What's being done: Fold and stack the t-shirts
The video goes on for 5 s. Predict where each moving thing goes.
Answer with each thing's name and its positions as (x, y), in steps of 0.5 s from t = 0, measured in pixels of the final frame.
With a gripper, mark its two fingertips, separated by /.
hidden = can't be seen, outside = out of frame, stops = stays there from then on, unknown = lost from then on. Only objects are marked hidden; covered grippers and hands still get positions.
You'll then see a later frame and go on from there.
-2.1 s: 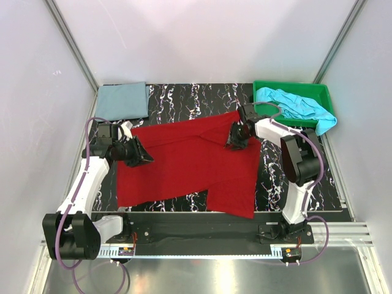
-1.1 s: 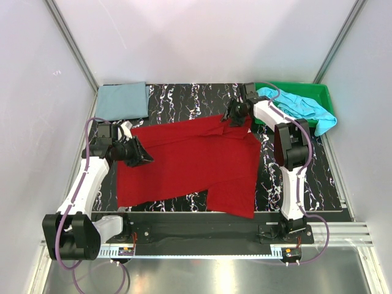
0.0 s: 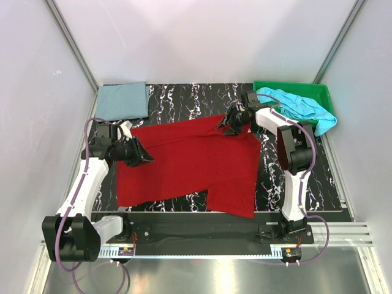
robot's left gripper: (150, 161)/(153, 159) (150, 161)/(153, 159) (150, 161)/(153, 159) (150, 161)/(153, 160) (150, 162)/(153, 161) (151, 164)/(155, 162) (186, 158)/(192, 154) (206, 143)/(213, 139) (207, 153)/(213, 149) (207, 155)/(213, 152) (211, 152)/(214, 150)
robot's right gripper: (216, 129)/(223, 135) (217, 132)/(223, 137) (219, 135)/(219, 136) (219, 144)/(219, 144) (212, 154)/(212, 154) (214, 147)/(222, 154) (247, 134)/(253, 137) (245, 142)/(251, 143) (245, 141)/(249, 142) stops

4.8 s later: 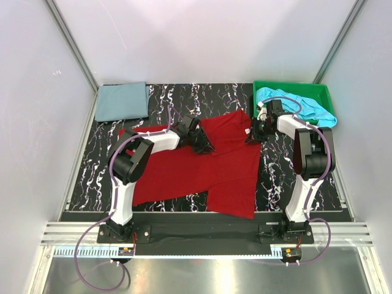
robot's left gripper: (211, 152)/(215, 150) (212, 152)/(212, 152) (210, 147)/(210, 147) (210, 147)/(210, 147) (192, 149)/(198, 145) (144, 135)/(150, 131) (135, 140)/(139, 135) (129, 137)/(136, 130) (134, 165)/(142, 158) (118, 186)/(124, 174) (116, 199)/(120, 189)
robot's right gripper: (246, 143)/(246, 143) (248, 140)/(248, 140) (247, 149)/(247, 149) (247, 156)/(248, 156) (250, 132)/(254, 133) (229, 115)/(232, 116) (234, 113)/(239, 114) (235, 111)/(243, 113) (235, 113)/(246, 114) (237, 180)/(248, 182) (235, 192)/(246, 198)

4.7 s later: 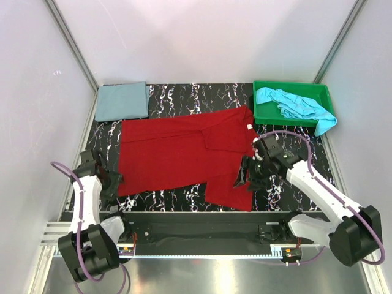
red t-shirt: (192, 156) (192, 156) (192, 156) (192, 156) (192, 156) (192, 156) (192, 155) (192, 155) (192, 155) (191, 152) (190, 146)
robot's left gripper: (117, 195)/(122, 184) (118, 202)/(122, 193) (118, 200)/(121, 193) (119, 194)/(119, 194) (119, 193)/(119, 193) (120, 193)/(120, 193) (120, 191)/(120, 191) (120, 192)/(120, 192) (119, 194)/(119, 194) (120, 182)/(120, 182) (118, 166)/(118, 166)
robot's right gripper: (235, 186)/(246, 190) (237, 187)/(247, 194) (240, 186)/(251, 195) (248, 193)/(255, 199) (249, 191)/(255, 197) (247, 189)/(254, 195) (248, 187)/(253, 192) (250, 187)/(250, 187) (252, 184)/(252, 184) (249, 169)/(249, 169) (244, 149)/(244, 149)

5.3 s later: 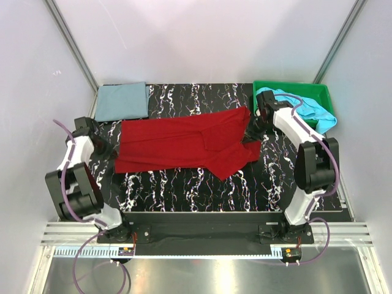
robot's left gripper: (116, 156)/(116, 156) (118, 152)/(118, 152) (118, 147)/(118, 147) (118, 145)/(118, 145) (118, 144)/(118, 144) (116, 144)/(119, 139) (115, 137)/(120, 131) (134, 149)/(137, 147) (135, 146)/(138, 143) stops
robot's right gripper: (242, 143)/(242, 143) (245, 128)/(245, 128) (245, 127)/(245, 127) (244, 123)/(244, 123) (246, 123)/(246, 123) (245, 121)/(247, 122) (238, 122)/(240, 124) (201, 142)/(202, 142) (200, 143)/(201, 144) (198, 139)/(199, 139) (200, 129)/(200, 130)

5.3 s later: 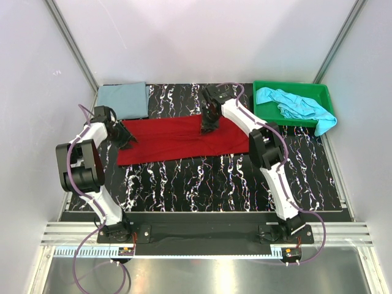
robot's left gripper: (133, 146)/(137, 142) (132, 152)/(136, 148) (132, 152)/(136, 148) (131, 152)/(135, 148) (130, 152)/(134, 148) (129, 154)/(133, 149) (127, 159)/(129, 154) (129, 152)/(135, 146) (147, 154)/(151, 151) (148, 154)/(152, 151) (153, 157)/(157, 155)
robot's right gripper: (202, 134)/(203, 134) (197, 143)/(201, 143) (196, 136)/(200, 137) (194, 132)/(199, 133) (208, 129)/(217, 130) (244, 135)/(247, 136) (250, 138)/(254, 140) (236, 134)/(242, 136) (202, 139)/(202, 139) stops

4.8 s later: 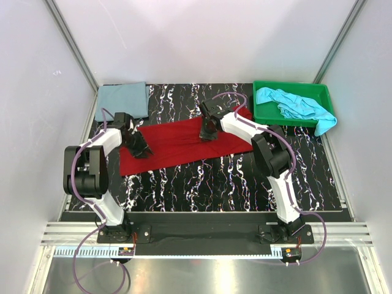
robot's left gripper: (149, 156)/(153, 153) (160, 160)/(164, 158) (161, 162)/(164, 160) (161, 162)/(164, 160) (161, 162)/(164, 160) (161, 162)/(164, 160) (162, 162)/(165, 160) (163, 162)/(165, 160) (163, 162)/(165, 160) (155, 151)/(164, 147) (155, 158)/(163, 154)
robot's right gripper: (203, 141)/(203, 141) (201, 142)/(201, 142) (200, 143)/(200, 143) (200, 141)/(200, 141) (200, 133)/(200, 133) (199, 138)/(199, 138) (198, 143)/(198, 143) (201, 138)/(201, 138) (198, 136)/(199, 136) (201, 133)/(213, 136) (228, 125)/(239, 131)

